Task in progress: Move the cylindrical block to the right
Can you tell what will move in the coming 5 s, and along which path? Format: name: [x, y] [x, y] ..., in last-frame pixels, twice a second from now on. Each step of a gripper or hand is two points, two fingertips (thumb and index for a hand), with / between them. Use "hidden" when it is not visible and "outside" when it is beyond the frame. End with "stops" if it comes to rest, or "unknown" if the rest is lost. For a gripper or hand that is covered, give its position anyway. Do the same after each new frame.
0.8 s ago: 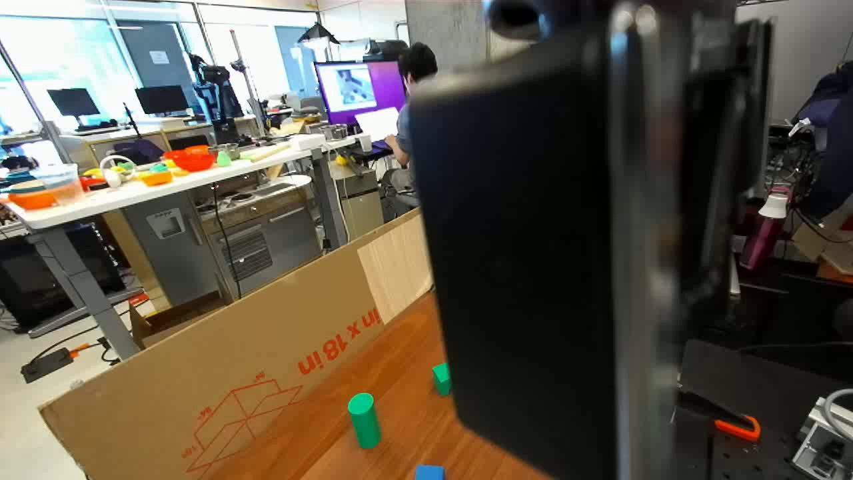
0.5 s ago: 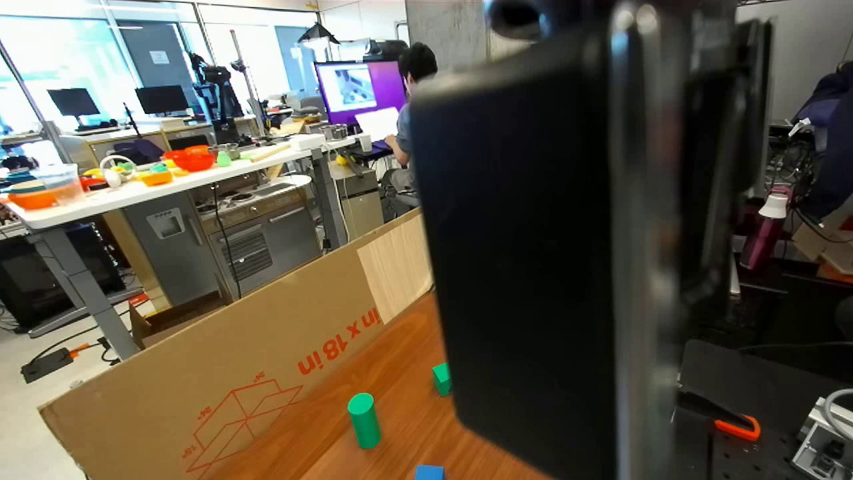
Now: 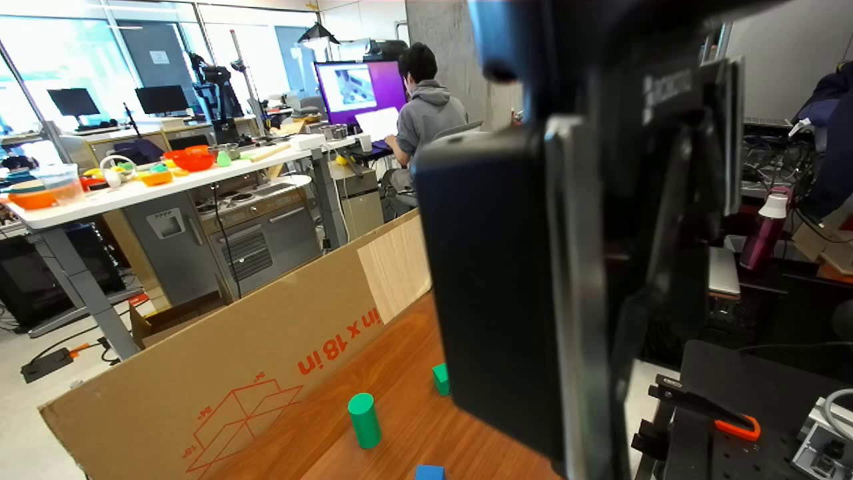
green cylindrical block: [364, 420] [364, 420] [364, 420] [364, 420] [364, 420] [364, 420] [364, 420] [364, 420] [362, 413] [358, 401] [360, 385]
human hand: outside outside outside outside [848, 258]/[823, 261] [850, 271]/[820, 277] [850, 284]/[822, 289] [849, 286]/[817, 293] outside outside outside
gripper: [676, 316]/[598, 462] [571, 327]/[482, 390] [493, 333]/[418, 382] [427, 334]/[355, 376] [394, 344]/[326, 384] [379, 356]/[314, 402] [383, 373]/[321, 423] [385, 386]/[326, 439] [380, 395]/[354, 420] [379, 398]/[359, 418] [357, 358]/[335, 375]

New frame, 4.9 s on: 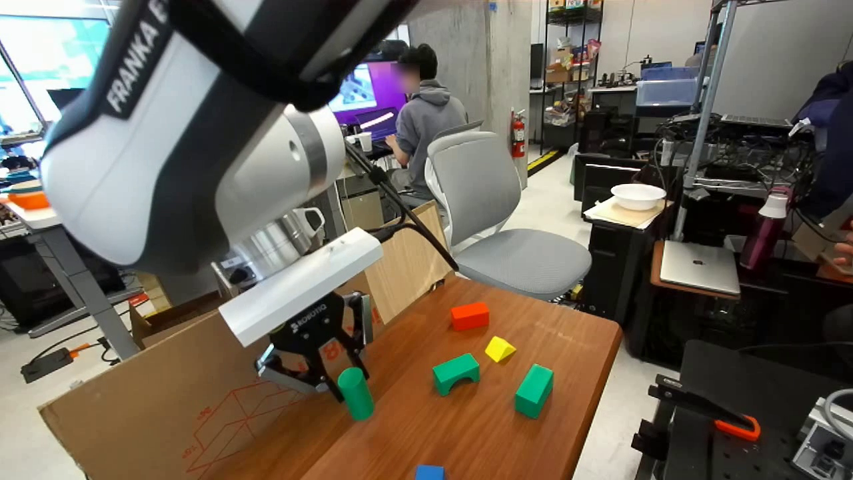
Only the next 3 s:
green cylindrical block: [356, 393] [373, 364] [390, 334] [408, 319] [422, 331] stops
human hand: outside outside outside [829, 261]/[787, 275] [818, 270]/[776, 277] [831, 252]/[796, 249] [848, 231]/[821, 225]
gripper: [365, 376]/[344, 394] [364, 315]/[342, 329] [398, 294]/[378, 305] [420, 310]/[400, 318] [435, 321]/[417, 330] [431, 320]/[404, 332] [417, 299]/[366, 325]

